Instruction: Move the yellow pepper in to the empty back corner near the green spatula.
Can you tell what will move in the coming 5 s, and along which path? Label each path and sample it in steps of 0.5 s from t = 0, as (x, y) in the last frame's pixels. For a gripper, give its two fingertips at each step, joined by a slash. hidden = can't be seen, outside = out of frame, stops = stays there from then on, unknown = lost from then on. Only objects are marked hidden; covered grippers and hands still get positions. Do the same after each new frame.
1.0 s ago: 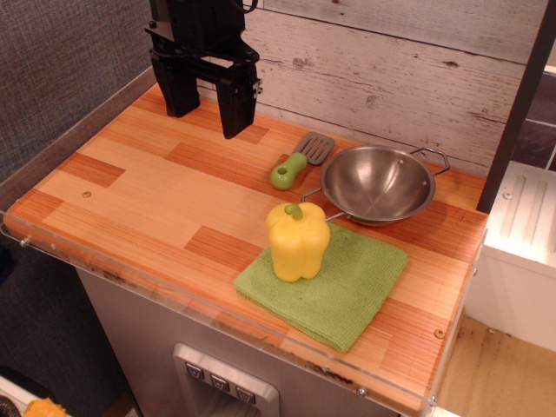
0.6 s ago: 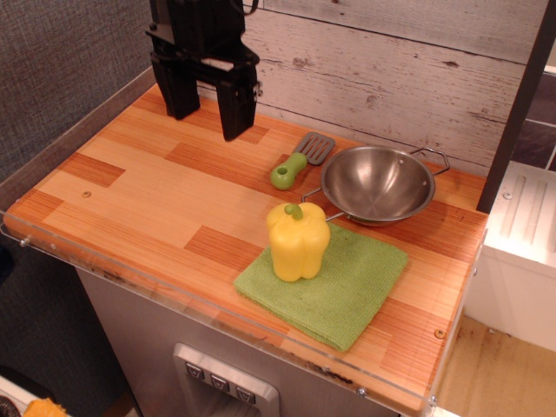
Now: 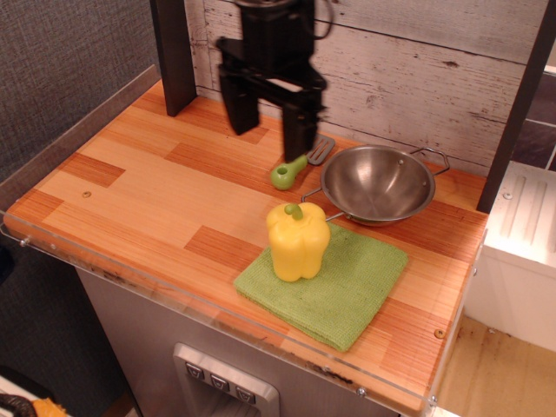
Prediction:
yellow bell pepper: (298, 241) (298, 241) (298, 241) (298, 241) (298, 241) (294, 238) (285, 227) (222, 134) (192, 116) (186, 114) (183, 125)
black robot gripper: (246, 130)/(297, 157) (283, 162)/(334, 196) (278, 175)/(327, 208) (269, 187)/(313, 223) (275, 198)/(307, 226) (282, 208)/(296, 217) (271, 195)/(285, 201) (208, 103)/(222, 109) (175, 88)/(192, 92) (172, 87)/(188, 93) (171, 99)/(186, 105)

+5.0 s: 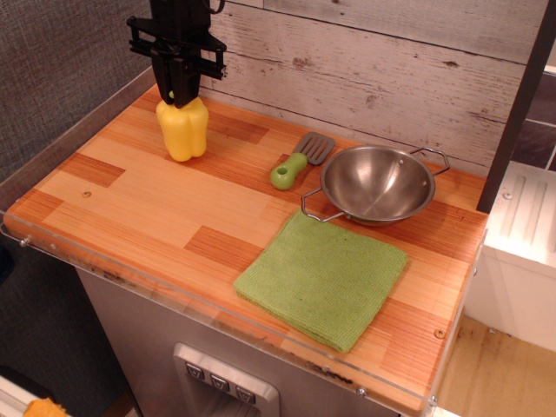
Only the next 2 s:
black robot gripper: (171, 99)/(186, 105) (172, 102)/(189, 108) (169, 103)/(193, 111) (154, 95)/(204, 110) (153, 60)/(214, 78)

